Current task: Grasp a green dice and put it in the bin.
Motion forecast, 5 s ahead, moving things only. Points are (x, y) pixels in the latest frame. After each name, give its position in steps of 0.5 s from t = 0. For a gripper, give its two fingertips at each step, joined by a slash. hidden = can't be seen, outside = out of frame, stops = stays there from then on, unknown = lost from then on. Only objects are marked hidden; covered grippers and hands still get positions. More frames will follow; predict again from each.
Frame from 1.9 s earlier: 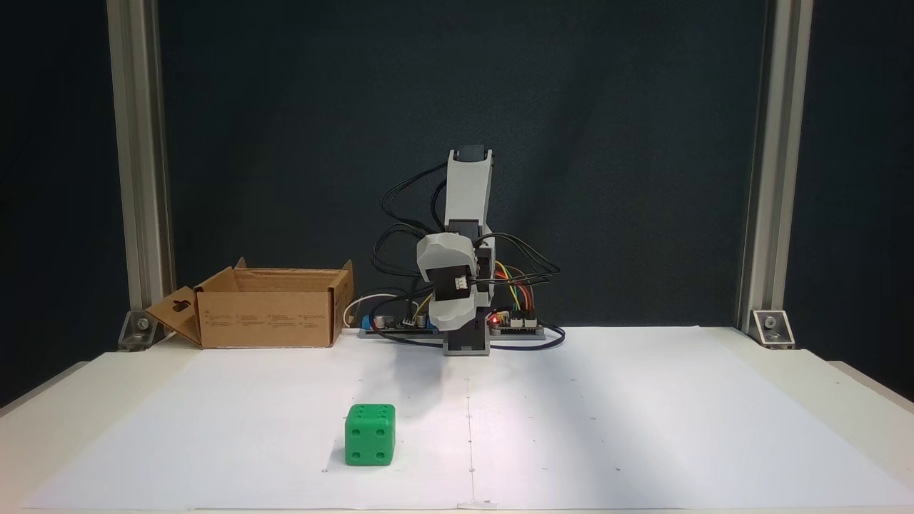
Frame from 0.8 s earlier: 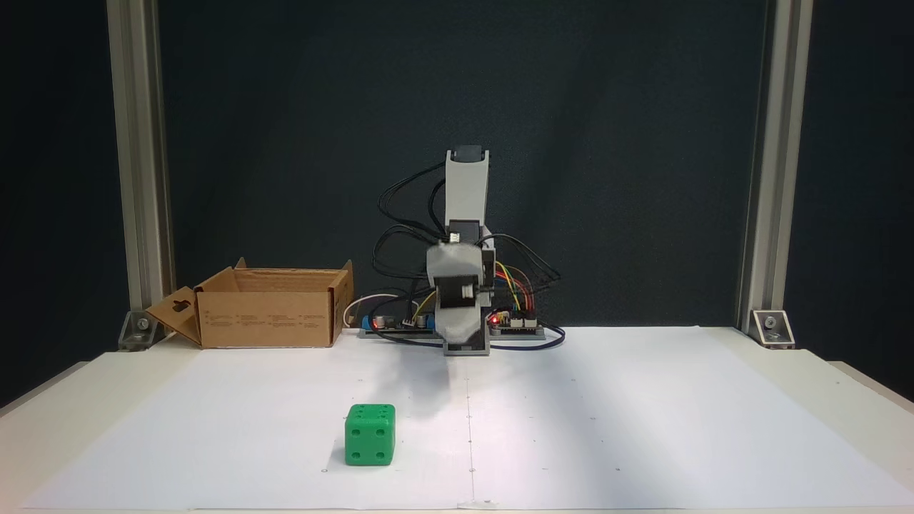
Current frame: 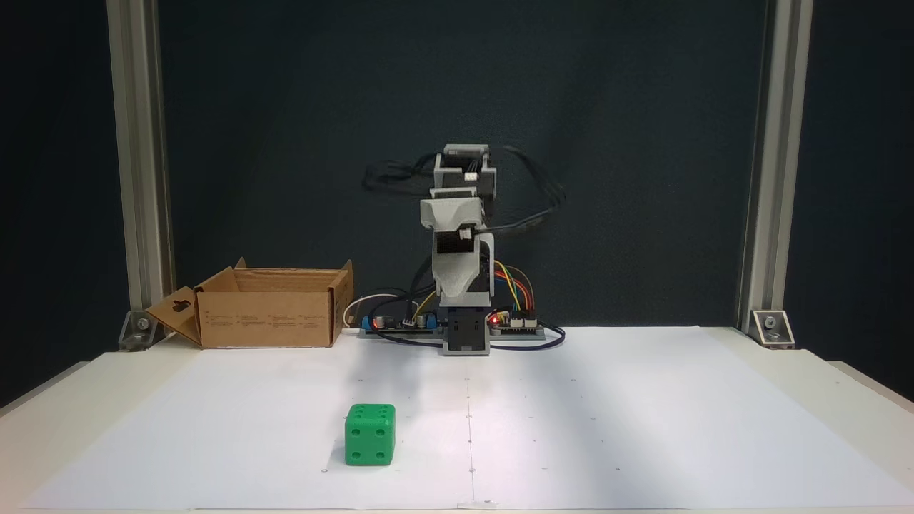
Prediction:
gripper: (458, 191)/(460, 251) (422, 196)/(434, 236) (405, 256)/(424, 267) (381, 253)/(418, 267) (361, 286)/(402, 293) (322, 311)/(372, 321) (325, 325)/(374, 332) (348, 337)/(393, 341) (340, 360)/(386, 363) (336, 386)/(383, 385) (318, 405)/(368, 403)

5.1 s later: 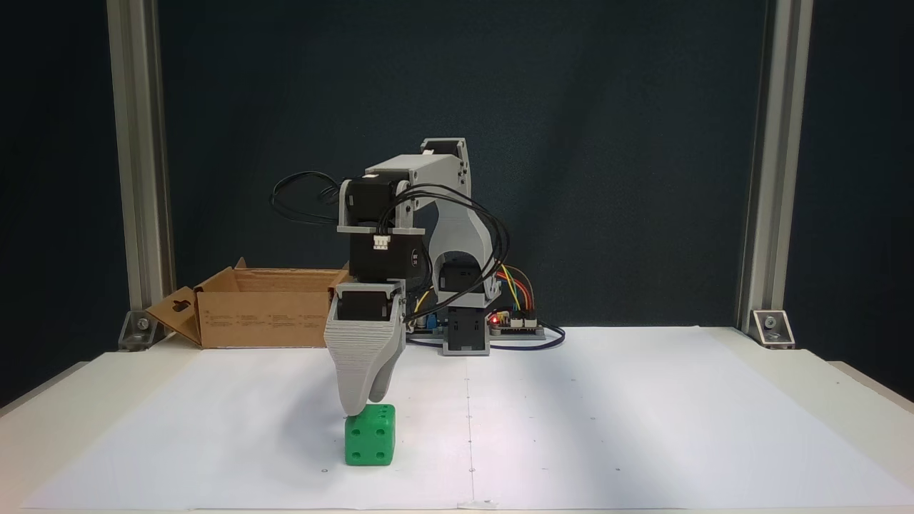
green dice: (370, 434) (370, 434) (370, 434) (370, 433) (348, 384) (312, 302) (276, 220) (260, 210) (259, 250) (261, 277) hidden
gripper: (317, 405)/(368, 403) (323, 418)/(373, 417) (327, 437)/(375, 432) (338, 456)/(377, 449) (350, 458)/(373, 453) (342, 300)/(365, 315) (245, 183)/(270, 206) (212, 179)/(226, 196) (228, 246)/(239, 257) (231, 282)/(242, 291) (231, 281)/(249, 295)

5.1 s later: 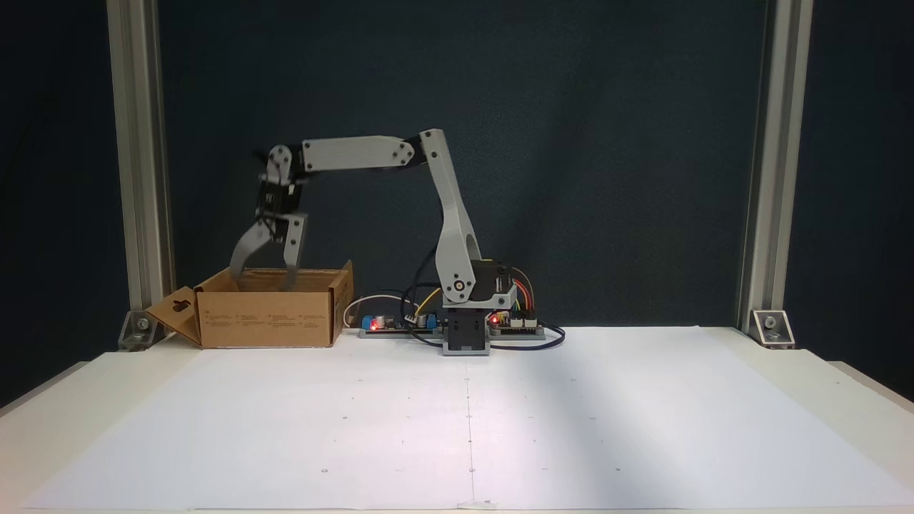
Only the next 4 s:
gripper: (230, 275)/(248, 289) (196, 171)/(229, 204) (301, 128)/(330, 184) (481, 142)/(478, 205) (477, 151)/(476, 218) (475, 111)/(475, 180) (474, 155)/(474, 222) (461, 184)/(461, 249) (467, 217)/(467, 280)

